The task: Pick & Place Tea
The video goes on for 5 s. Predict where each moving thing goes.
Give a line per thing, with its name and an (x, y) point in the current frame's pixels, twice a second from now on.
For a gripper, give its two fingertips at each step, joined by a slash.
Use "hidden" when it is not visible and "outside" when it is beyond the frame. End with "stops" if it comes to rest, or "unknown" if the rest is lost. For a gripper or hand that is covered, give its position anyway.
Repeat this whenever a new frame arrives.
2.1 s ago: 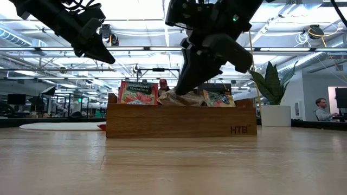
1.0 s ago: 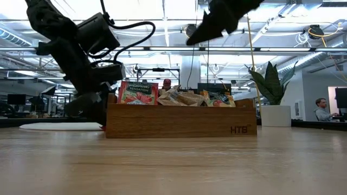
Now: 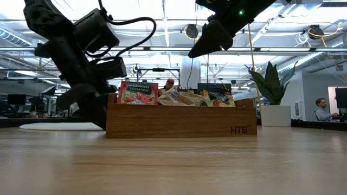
red strawberry tea bag: hidden hidden (118, 94) (140, 65) (142, 64) (144, 53) (145, 45) (143, 43) (141, 41) (143, 39) (145, 38)
robot's left gripper: (113, 133)/(104, 139) (97, 136)/(96, 136) (109, 97)/(109, 98) (129, 70)/(129, 71) (131, 72)/(131, 72) (135, 69)/(135, 70) (133, 38)/(133, 38) (134, 41)/(134, 41) (134, 40)/(134, 40) (132, 38)/(132, 38) (137, 33)/(137, 33)
robot's right gripper: (188, 56)/(190, 53) (188, 56)/(190, 53) (177, 53)/(180, 56) (152, 53)/(154, 63) (147, 51)/(149, 61) (149, 54)/(149, 55) (159, 43)/(159, 43) (158, 40)/(158, 40) (154, 31)/(154, 37) (152, 36)/(151, 50) (152, 36)/(152, 48)

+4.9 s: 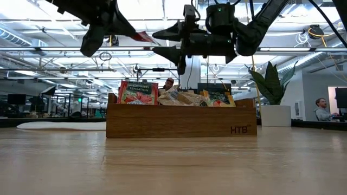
red strawberry tea bag: (145, 38) (148, 35) (153, 30) (159, 36) (159, 39) (158, 36) (158, 37) (129, 29) (142, 75) (140, 83) (136, 96)
robot's left gripper: (136, 33)/(136, 33) (141, 35)/(141, 35) (140, 34)/(141, 36) (146, 33)/(148, 33) (147, 27)/(148, 22) (156, 25)/(157, 21) (157, 24)/(157, 24) (127, 15)/(127, 15) (137, 57)/(137, 57) (139, 64)/(139, 64) (133, 79)/(133, 79)
robot's right gripper: (152, 36)/(152, 49) (151, 35)/(150, 36) (156, 32)/(156, 32) (161, 32)/(161, 32) (161, 33)/(161, 33) (161, 34)/(161, 34) (162, 36)/(162, 36) (164, 36)/(164, 36) stops

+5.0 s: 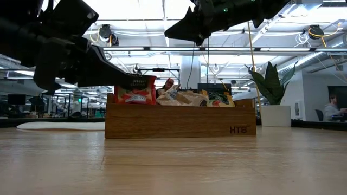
red strawberry tea bag: (136, 96) (138, 90) (139, 93) (139, 92) (139, 97) (139, 97) (139, 100) (135, 104) (127, 103) (119, 101) (115, 101)
tan packet: (181, 99) (182, 99) (183, 99) (183, 99) (183, 99) (183, 99) (183, 99) (182, 97) (181, 93) (179, 88) (158, 115)
wooden tea box: (180, 119) (180, 119) (180, 119) (180, 119) (180, 119) (180, 119) (180, 119) (177, 119) (170, 119) (163, 119) (160, 119)
robot's left gripper: (133, 79)/(133, 79) (136, 78)/(136, 79) (139, 82)/(139, 82) (133, 74)/(133, 76) (120, 25)/(122, 25) (136, 50)/(136, 50) (146, 77)/(146, 77) (142, 119)/(142, 119) (135, 132)/(135, 132) (138, 116)/(136, 116) (145, 80)/(144, 80)
robot's right gripper: (164, 34)/(164, 34) (167, 31)/(167, 31) (166, 53)/(166, 53) (167, 51)/(167, 51) (181, 71)/(181, 71) (205, 69)/(205, 69) (218, 49)/(218, 49) stops

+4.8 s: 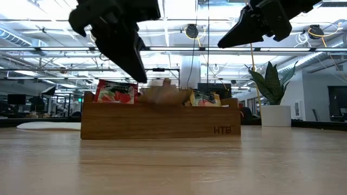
tan packet: (164, 101) (148, 138) stops
robot's left gripper: (146, 82)/(145, 82) (140, 66)/(140, 66) (144, 91)/(140, 93) (146, 131)/(136, 133) (156, 132)/(154, 133) (166, 110)/(166, 110) (170, 114)/(168, 116) (170, 133)/(166, 137) (171, 127)/(171, 127) (165, 86)/(165, 87) (126, 60)/(126, 60)
robot's right gripper: (217, 47)/(217, 47) (217, 47)/(217, 47) (219, 58)/(219, 58) (219, 74)/(219, 74) (221, 79)/(221, 79) stops

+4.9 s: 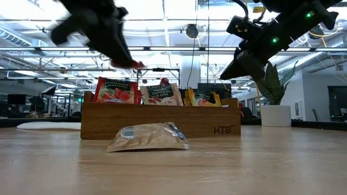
red strawberry tea bag: (115, 99) (115, 102) (115, 105) (115, 104) (114, 103) (117, 106) (132, 108) (129, 108) (118, 106) stops
second red tea bag: (128, 64) (121, 82) (113, 99) (111, 102) (111, 101) (110, 105) hidden hidden (115, 104) stops
wooden tea box: (160, 119) (159, 119) (158, 119) (157, 119) (156, 119) (160, 119) (175, 119) (174, 119) (161, 119) stops
robot's left gripper: (133, 66)/(132, 66) (117, 82)/(116, 82) (117, 105)/(116, 107) (119, 82)/(117, 86) (123, 69)/(120, 69) (116, 112)/(116, 112) (120, 138)/(119, 138) (124, 120)/(124, 120) (123, 105)/(123, 106) (129, 81)/(129, 81) (128, 8)/(129, 7)
robot's right gripper: (220, 78)/(220, 78) (216, 73)/(216, 73) (210, 71)/(210, 71) (211, 71)/(211, 71) (211, 72)/(211, 72) (211, 72)/(211, 72) (211, 72)/(211, 72) (211, 73)/(211, 73) (212, 73)/(212, 73) (211, 72)/(211, 72) (180, 60)/(174, 63)

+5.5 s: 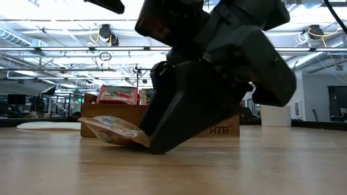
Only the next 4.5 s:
tan packet: (117, 132) (130, 104) (145, 85) (161, 97) (161, 94) (160, 93) (162, 98) stops
robot's left gripper: (126, 13)/(126, 11) (123, 16)/(122, 14) (120, 19)/(120, 17) (119, 20)/(119, 19) (118, 21)/(118, 20) (118, 21)/(118, 20) (118, 12)/(118, 10) (68, 24)/(67, 22) (59, 24)/(52, 20) (67, 52)/(63, 49)
robot's right gripper: (159, 159)/(147, 143) (147, 169)/(144, 158) (156, 79)/(156, 79) (169, 113)/(169, 112) (168, 109)/(168, 103) (167, 88)/(168, 82) (168, 65)/(169, 61) (242, 38)/(239, 39) (267, 42)/(261, 47) (271, 28)/(264, 35)

